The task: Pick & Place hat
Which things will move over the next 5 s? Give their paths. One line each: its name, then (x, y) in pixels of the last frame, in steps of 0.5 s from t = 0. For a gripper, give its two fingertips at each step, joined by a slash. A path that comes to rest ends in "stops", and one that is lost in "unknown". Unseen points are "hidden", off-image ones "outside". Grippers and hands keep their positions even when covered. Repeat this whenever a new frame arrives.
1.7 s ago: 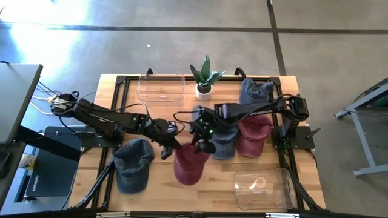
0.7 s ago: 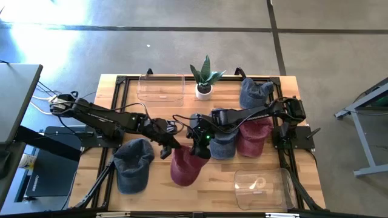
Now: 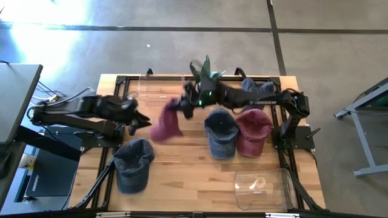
maroon baseball cap: (167, 123) (169, 106) (171, 88) (170, 82) (173, 85) stops
robot's left gripper: (150, 120)/(151, 124) (146, 110)/(148, 114) (149, 109)/(152, 113) (150, 105)/(154, 109) (150, 105)/(154, 109) (150, 105)/(154, 109) (150, 105)/(154, 109) (151, 108)/(154, 111) (152, 115)/(154, 120) (152, 127)/(153, 132) (159, 131)/(162, 136)
robot's right gripper: (167, 105)/(167, 105) (175, 64)/(175, 64) (167, 69)/(167, 69) (170, 80)/(170, 80) (171, 78)/(171, 78) (169, 79)/(169, 79) (171, 79)/(172, 76) (171, 86)/(174, 81) (211, 141)/(212, 135) (229, 125)/(235, 119) (221, 122)/(225, 116)

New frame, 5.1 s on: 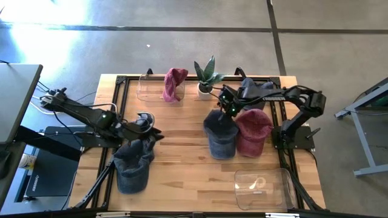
blue denim baseball cap: (221, 134) (209, 116) (205, 122) (208, 145) (213, 157) (216, 159) (216, 159) (215, 159) (211, 155) (201, 153) (192, 153)
robot's left gripper: (162, 133)/(165, 137) (166, 130)/(169, 134) (165, 133)/(166, 139) (165, 143)/(165, 149) (177, 149)/(179, 154) (198, 145)/(202, 147) (203, 148)/(207, 149) (210, 149)/(211, 149) (204, 143)/(204, 143) (192, 137)/(192, 137) (186, 142)/(186, 142)
robot's right gripper: (220, 123)/(223, 119) (210, 103)/(210, 103) (206, 155)/(206, 155) (213, 172)/(215, 169) (215, 168)/(218, 162) (213, 164)/(217, 159) (215, 169)/(219, 163) (216, 170)/(219, 163) (219, 169)/(222, 162) (217, 159)/(219, 154) (213, 156)/(213, 156)

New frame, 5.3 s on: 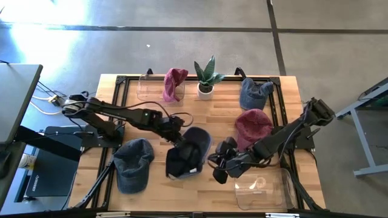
blue denim baseball cap: (188, 153) (189, 151) (196, 151) (199, 152) (202, 153) (202, 150) (203, 144) (208, 139) (208, 141) (206, 145) (206, 146)
robot's left gripper: (182, 141)/(182, 141) (183, 139)/(183, 139) (191, 139)/(191, 139) (197, 136)/(197, 136) (198, 136)/(198, 136) (197, 135)/(197, 135) (198, 129)/(198, 129) (202, 127)/(202, 127) (200, 136)/(200, 136) stops
robot's right gripper: (210, 160)/(210, 159) (204, 161)/(204, 161) (202, 153)/(202, 153) (212, 151)/(212, 151) (215, 166)/(215, 166) (213, 164)/(213, 164) (205, 155)/(205, 155) (204, 144)/(204, 144) (207, 138)/(207, 138) (199, 154)/(199, 154) (199, 145)/(199, 145)

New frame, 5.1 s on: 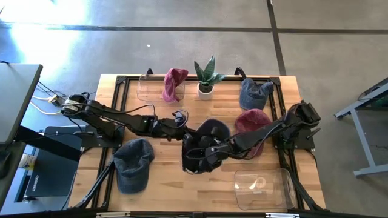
blue denim baseball cap: (206, 146) (204, 147) (203, 145) (204, 141) (205, 139) (205, 139) (205, 138) (205, 136) (205, 134) (205, 134) (208, 138)
robot's left gripper: (199, 134)/(199, 134) (199, 133)/(199, 133) (198, 133)/(198, 133) (199, 127)/(199, 127) (199, 126)/(199, 126) (199, 126)/(199, 126) (199, 125)/(199, 125) (200, 122)/(200, 122) (200, 124)/(200, 124) (200, 122)/(200, 122) (201, 125)/(202, 125)
robot's right gripper: (199, 149)/(199, 149) (205, 155)/(205, 155) (211, 150)/(211, 150) (216, 152)/(216, 152) (218, 154)/(218, 154) (219, 157)/(219, 157) (218, 164)/(218, 164) (215, 162)/(215, 161) (212, 160)/(213, 155) (213, 162)/(213, 155) (219, 170)/(219, 164)

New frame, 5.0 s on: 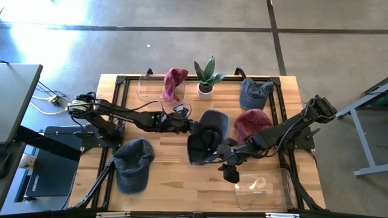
blue denim baseball cap: (208, 138) (195, 134) (195, 133) (199, 135) (204, 139) (208, 142) (206, 140) (204, 137) (204, 136) (200, 133) (200, 133)
robot's left gripper: (201, 125)/(202, 125) (200, 123)/(203, 125) (181, 123)/(183, 127) (172, 135)/(174, 140) (179, 143)/(180, 149) (198, 144)/(200, 149) (192, 143)/(196, 148) (183, 138)/(187, 143) (195, 139)/(198, 145) (196, 134)/(200, 139) (193, 138)/(195, 144)
robot's right gripper: (219, 170)/(219, 164) (217, 170)/(219, 161) (197, 151)/(200, 142) (193, 152)/(193, 146) (207, 149)/(207, 148) (215, 145)/(216, 145) (212, 151)/(214, 149) (217, 147)/(218, 147) (214, 147)/(214, 147) (222, 143)/(222, 143) (220, 147)/(221, 147)

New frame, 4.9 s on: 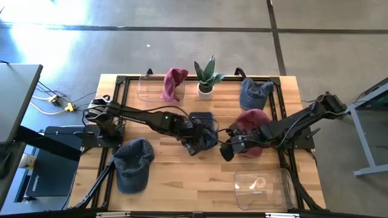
blue denim baseball cap: (200, 133) (200, 132) (199, 132) (199, 132) (201, 132) (203, 131) (200, 135) (196, 137) (194, 137) stops
robot's left gripper: (195, 136)/(199, 142) (186, 135)/(189, 142) (184, 127)/(187, 133) (180, 134)/(183, 141) (184, 140)/(189, 144) (196, 146)/(196, 146) (192, 144)/(192, 144) (189, 144)/(189, 144) (186, 146)/(186, 146) (185, 146)/(185, 146) (183, 146)/(185, 149)
robot's right gripper: (221, 146)/(221, 146) (216, 146)/(216, 146) (215, 148)/(215, 148) (202, 148)/(203, 146) (212, 140)/(212, 140) (221, 147)/(222, 146) (223, 148)/(224, 147) (208, 155)/(210, 150) (197, 152)/(197, 152) (200, 153)/(200, 153) (205, 151)/(205, 151)

